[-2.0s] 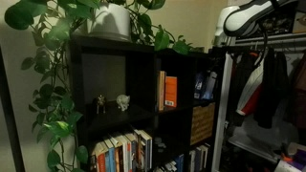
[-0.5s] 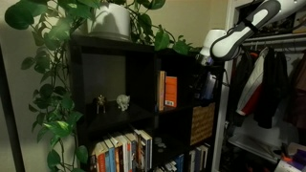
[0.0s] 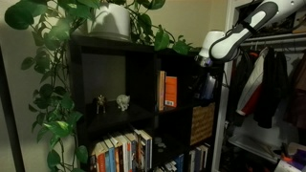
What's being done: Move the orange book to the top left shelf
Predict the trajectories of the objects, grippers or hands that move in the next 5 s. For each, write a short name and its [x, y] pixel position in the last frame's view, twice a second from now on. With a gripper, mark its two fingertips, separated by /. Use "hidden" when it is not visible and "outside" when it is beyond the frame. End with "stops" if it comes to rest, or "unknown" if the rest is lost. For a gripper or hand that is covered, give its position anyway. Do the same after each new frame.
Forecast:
orange book: [169, 91] [169, 91] [169, 91] [169, 91] [168, 91] [168, 91] [171, 91] [178, 91] [188, 92] [191, 93] [194, 93]
gripper: [196, 89]/[189, 91] [189, 88]/[182, 90] [182, 86]/[175, 88] [177, 86]/[170, 89] [172, 87]/[168, 89] [170, 88]/[169, 89] [172, 88]/[171, 89] [183, 88]/[182, 89] [194, 88]/[193, 88] stops

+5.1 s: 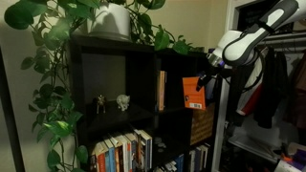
orange book: [194, 93] [204, 89] [210, 84] [214, 84] [210, 84] [206, 84] [201, 85] [197, 86] [195, 87] stops
gripper: [199, 89]/[197, 90] [209, 86]/[208, 86] [216, 80]/[214, 80] [220, 80]/[218, 80] [216, 81]/[214, 81] [208, 82]/[207, 82] [204, 82]/[203, 82] [201, 84]/[200, 84] [198, 84]/[197, 84] stops

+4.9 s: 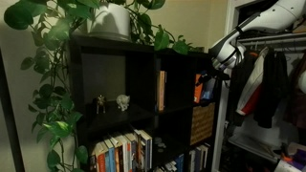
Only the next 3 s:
gripper: [198, 86]/[197, 86] [199, 86]/[198, 86] [196, 85]/[195, 85] [193, 85]/[191, 85] [195, 83]/[191, 84] [198, 80]/[192, 81] [200, 77]/[194, 78]

